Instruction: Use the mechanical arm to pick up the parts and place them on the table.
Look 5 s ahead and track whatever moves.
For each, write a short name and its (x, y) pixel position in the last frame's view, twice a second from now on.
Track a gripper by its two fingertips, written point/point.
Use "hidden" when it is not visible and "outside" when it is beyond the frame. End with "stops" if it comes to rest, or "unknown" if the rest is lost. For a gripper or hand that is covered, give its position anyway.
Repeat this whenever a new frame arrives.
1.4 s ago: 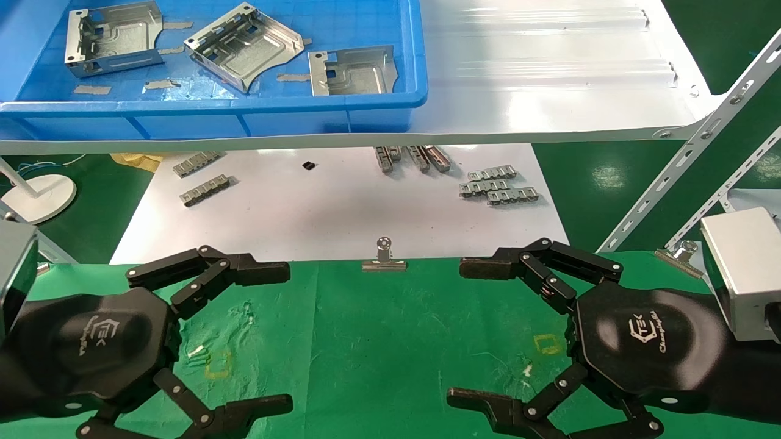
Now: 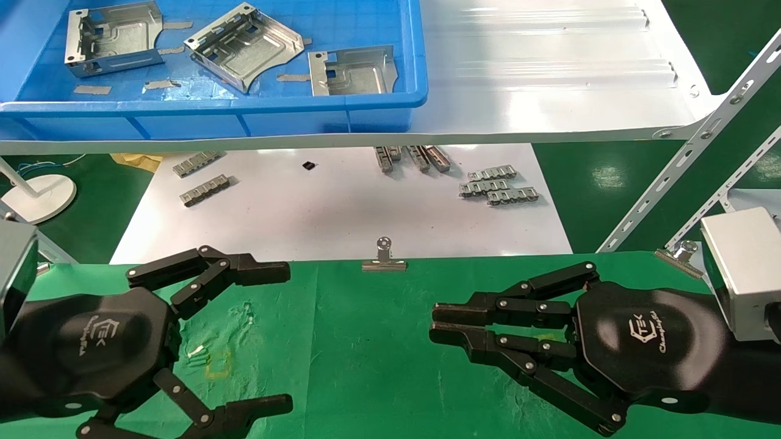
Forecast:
silver metal bracket: (244, 46) (244, 46) (244, 46) (244, 46) (244, 46) (243, 35) (239, 68) (232, 194) (226, 321) (221, 361) (216, 362)
robot's left gripper: (287, 363)/(282, 258) (296, 91)/(263, 28) (283, 20)/outside (254, 34)/outside (237, 38)/(206, 10) (227, 22)/(213, 10) outside (233, 59)/(229, 46) (229, 287)/(230, 277) (221, 330)/(222, 321) (223, 330)/(224, 318)
robot's right gripper: (434, 341)/(435, 314) (433, 330)/(434, 324) (433, 330)/(434, 324) (433, 330)/(434, 324) (433, 330)/(434, 324) (433, 330)/(434, 324) (433, 332)/(434, 322) (435, 350)/(437, 306) (445, 380)/(448, 283) (455, 398)/(458, 272) (457, 401)/(460, 271)

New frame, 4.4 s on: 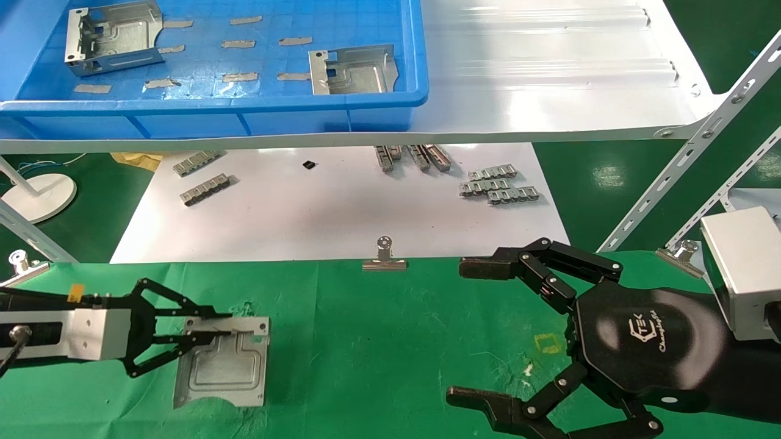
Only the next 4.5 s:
robot's left gripper: (222, 327)/(223, 319) (221, 333)/(222, 323) (234, 300)/(229, 277) (234, 299)/(220, 256) (247, 300)/(230, 243) (261, 304)/(246, 237) (274, 325)/(264, 245) (287, 379)/(283, 274) (289, 395)/(287, 282) (289, 390)/(286, 280)

